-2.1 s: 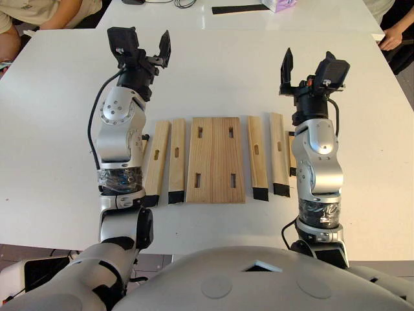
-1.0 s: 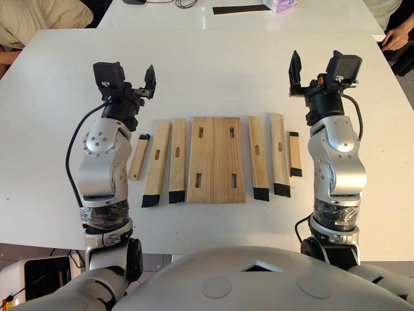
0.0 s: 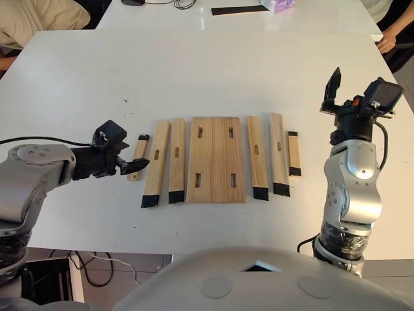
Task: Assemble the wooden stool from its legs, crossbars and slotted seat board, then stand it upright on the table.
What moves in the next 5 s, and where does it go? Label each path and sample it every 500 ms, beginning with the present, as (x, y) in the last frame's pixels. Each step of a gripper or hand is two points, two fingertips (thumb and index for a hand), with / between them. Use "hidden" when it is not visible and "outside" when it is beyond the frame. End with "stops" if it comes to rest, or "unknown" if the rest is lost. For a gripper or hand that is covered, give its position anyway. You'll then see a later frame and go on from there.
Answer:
short wooden crossbar: (138, 157) (138, 157) (138, 157) (137, 156) (146, 73) (217, 65) (271, 93) (264, 93) (252, 104) (251, 112) (265, 104)
left gripper: (128, 145)/(150, 161) (124, 151)/(147, 164) (126, 154)/(148, 165) (129, 156)/(143, 162) (139, 78)/(152, 83) (202, 78)/(213, 90) (247, 106)/(255, 126) (242, 104)/(252, 122) (236, 112)/(243, 130) (232, 115)/(238, 133) (220, 94)/(227, 110)
right gripper: (338, 67)/(379, 77) (337, 67)/(378, 77) (332, 69)/(373, 77) (328, 64)/(369, 70) (304, 50)/(343, 47) (272, 82)/(270, 56) (258, 108)/(235, 67) (237, 94)/(237, 64) (243, 102)/(241, 80) (249, 103)/(248, 89) (262, 97)/(263, 85)
human hand on the right: (378, 43)/(378, 50) (378, 41)/(378, 48) (379, 29)/(382, 35) (380, 28)/(382, 34) (377, 28)/(379, 41) (376, 28)/(377, 43) outside (376, 26)/(381, 34) stops

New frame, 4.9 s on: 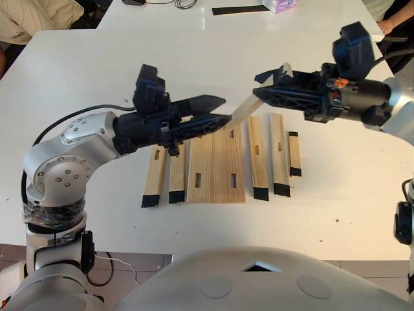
short wooden crossbar: (256, 99) (302, 124) (292, 137) (289, 135) (289, 133) (287, 135) (286, 136) (285, 136) (287, 139) (294, 136) (294, 136)
left gripper: (226, 100)/(232, 117) (197, 66)/(207, 78) (204, 74)/(215, 86) (213, 87)/(223, 100) (213, 88)/(223, 101) (214, 91)/(223, 104) (215, 93)/(224, 105) (215, 92)/(224, 105) (216, 91)/(225, 104) (215, 94)/(224, 108) (213, 91)/(222, 104)
right gripper: (253, 91)/(254, 78) (296, 124)/(299, 111) (286, 142)/(288, 129) (282, 140)/(283, 127) (280, 137)/(281, 125) (280, 137)/(281, 125) (279, 138)/(280, 127) (276, 142)/(279, 130) (272, 159)/(278, 144) (282, 132)/(290, 110) (267, 104)/(278, 82)
human hand on the right: (376, 25)/(381, 34) (376, 25)/(381, 34) (376, 25)/(381, 34) (376, 25)/(381, 34) (376, 25)/(381, 34) (376, 26)/(381, 35) (376, 27)/(380, 37) (378, 29)/(379, 43) (376, 28)/(376, 43) (377, 27)/(378, 43) (377, 26)/(379, 39)

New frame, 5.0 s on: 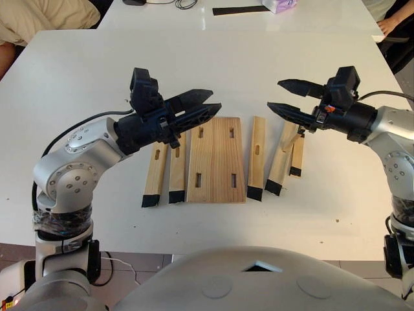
short wooden crossbar: (294, 136) (292, 135) (292, 135) (299, 137) (292, 133) (292, 130) (292, 130) (292, 130) (291, 124) (289, 110) (296, 61)
slotted wooden leg with black tip: (283, 155) (283, 155) (282, 154) (283, 155) (285, 152) (287, 148) (287, 148) (287, 148) (283, 143) (278, 127) (253, 90)
short wooden crossbar with black ends: (298, 154) (298, 154) (298, 154) (298, 154) (299, 154) (307, 154) (307, 154) (307, 154) (307, 154) hidden (309, 153)
left gripper: (213, 91)/(222, 104) (214, 90)/(222, 104) (210, 89)/(218, 102) (201, 91)/(212, 100) (200, 89)/(210, 98) (195, 95)/(207, 104) (193, 95)/(205, 103) (191, 95)/(204, 103) (191, 94)/(203, 102) (190, 93)/(202, 100) (198, 99)/(208, 113)
right gripper: (267, 104)/(278, 82) (272, 79)/(285, 62) (273, 97)/(286, 84) (263, 159)/(271, 142) (269, 179)/(274, 162) (284, 166)/(292, 146) (283, 165)/(294, 148) (282, 163)/(296, 149) (280, 159)/(295, 147) (279, 144)/(294, 134) (271, 124)/(283, 107)

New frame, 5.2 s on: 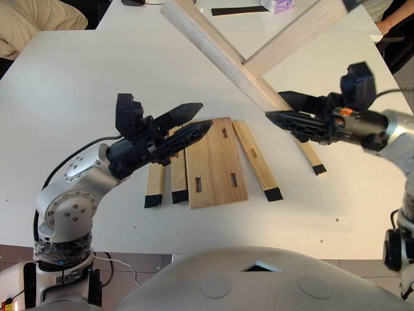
short wooden crossbar: (301, 32) (287, 48) (282, 57) (276, 63) (273, 71) (238, 134) (227, 147) (215, 160) (210, 166) (216, 164) (219, 163)
slotted wooden seat board: (213, 163) (213, 163) (213, 163) (213, 163) (213, 163) (213, 163) (212, 162) (210, 162) (211, 161) (216, 159) (219, 157)
slotted wooden leg with black tip: (238, 70) (221, 92) (216, 104) (213, 109) (210, 111) (173, 145) (168, 151) (163, 157) (163, 160) (170, 158) (174, 156)
left gripper: (203, 104)/(213, 121) (212, 97)/(219, 118) (216, 90)/(224, 112) (223, 96)/(230, 119) (223, 102)/(228, 122) (184, 144)/(197, 164) (181, 148)/(189, 169) (178, 152)/(180, 174) (179, 154)/(178, 176) (185, 152)/(184, 173) (179, 152)/(182, 171)
right gripper: (265, 114)/(277, 93) (264, 133)/(268, 109) (262, 143)/(265, 117) (256, 146)/(259, 121) (252, 150)/(251, 122) (290, 133)/(297, 113) (288, 134)/(297, 114) (286, 134)/(296, 116) (283, 135)/(294, 117) (278, 135)/(288, 117) (278, 137)/(289, 119)

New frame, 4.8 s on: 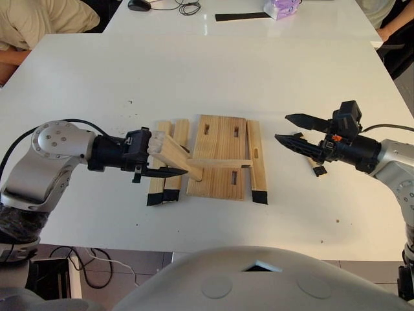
slotted wooden leg with black tip: (158, 163) (158, 163) (156, 163) (144, 163) (139, 161) (134, 43) (205, 31) (236, 42) (245, 47) (249, 51) (304, 23)
left gripper: (190, 151)/(188, 172) (164, 154)/(173, 171) (141, 157)/(159, 170) (132, 160)/(150, 172) (130, 160)/(145, 169) (127, 33)/(145, 42) (193, 19)/(213, 49) (215, 46)/(232, 81) (218, 59)/(232, 93) (219, 62)/(230, 95) (158, 0)/(173, 0)
right gripper: (275, 135)/(285, 117) (282, 140)/(294, 122) (287, 143)/(302, 127) (285, 140)/(301, 125) (287, 134)/(305, 120) (307, 88)/(323, 72) (294, 34)/(288, 12) (261, 52)/(263, 21) (242, 68)/(248, 34) (235, 71)/(235, 39) (280, 47)/(285, 23)

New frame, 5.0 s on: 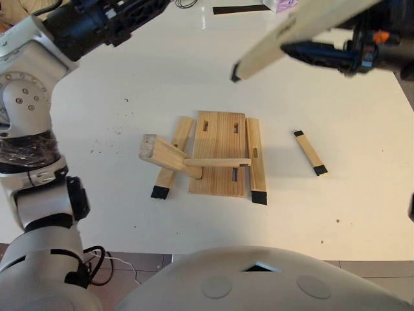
short wooden crossbar: (217, 162) (217, 162) (217, 162) (218, 161) (218, 161) (218, 157) (218, 152) (218, 149) (218, 149) (216, 151) (213, 153)
slotted wooden leg with black tip: (304, 23) (303, 128) (281, 153) (276, 154) (271, 155) (267, 152) (264, 148) (262, 145) (262, 145) (259, 146) (257, 147)
slotted wooden seat board: (219, 154) (219, 154) (219, 154) (219, 154) (218, 154) (218, 151) (217, 149) (217, 146) (217, 147) (215, 147) (213, 147)
slotted wooden leg with black tip: (170, 157) (170, 157) (170, 157) (170, 157) (171, 157) (172, 151) (173, 144) (174, 139) (173, 143) (170, 145) (167, 148)
left gripper: (158, 0)/(173, 0) (148, 109)/(158, 131) (158, 134)/(155, 162) (166, 138)/(163, 167) (175, 142)/(172, 171) (180, 141)/(178, 168) (183, 139)/(183, 164) (187, 137)/(188, 160) (186, 138)/(189, 162) (177, 139)/(178, 164) (167, 140)/(167, 166)
right gripper: (280, 47)/(285, 23) (280, 149)/(281, 126) (259, 172)/(259, 149) (256, 172)/(256, 150) (253, 172)/(252, 151) (250, 169)/(250, 148) (248, 165)/(249, 145) (246, 161)/(247, 142) (246, 161)/(246, 142) (244, 162)/(243, 143) (241, 163)/(241, 144)

